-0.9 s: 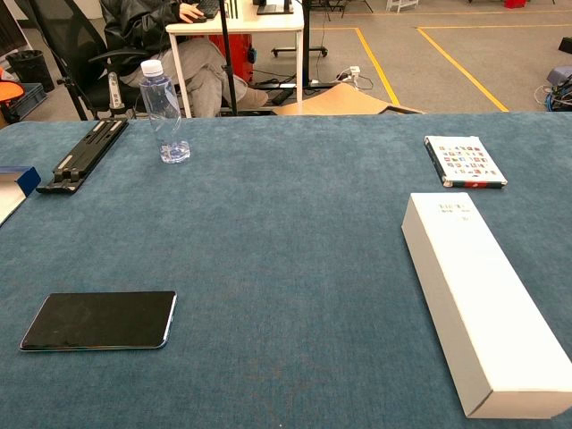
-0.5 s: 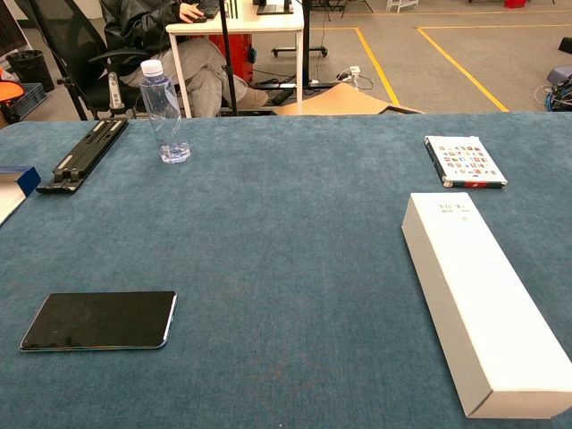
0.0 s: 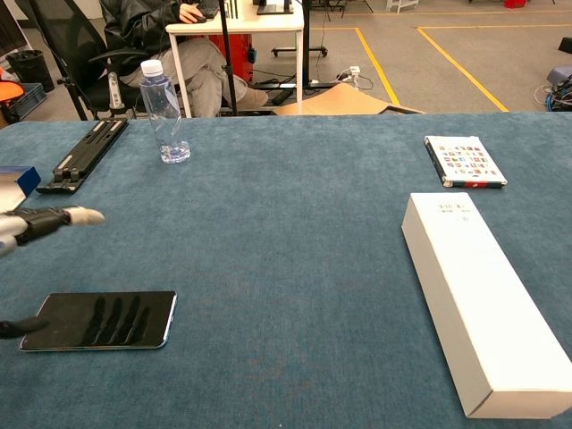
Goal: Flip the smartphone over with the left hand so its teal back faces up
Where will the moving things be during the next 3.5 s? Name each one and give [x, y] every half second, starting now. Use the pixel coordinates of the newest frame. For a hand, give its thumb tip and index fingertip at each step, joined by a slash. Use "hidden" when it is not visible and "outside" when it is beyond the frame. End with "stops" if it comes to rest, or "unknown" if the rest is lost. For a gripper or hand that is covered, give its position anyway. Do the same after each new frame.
teal smartphone: [102, 320] [102, 320] [102, 320] [104, 313] [107, 294] [111, 273] [124, 230] [138, 230]
left robot hand: [47, 322]/[104, 218] [73, 351]/[129, 253] [84, 354]/[137, 261] [91, 344]/[141, 266] [81, 307]/[133, 279] [90, 269]/[131, 260] [119, 225]/[150, 208] [132, 205]/[154, 156]

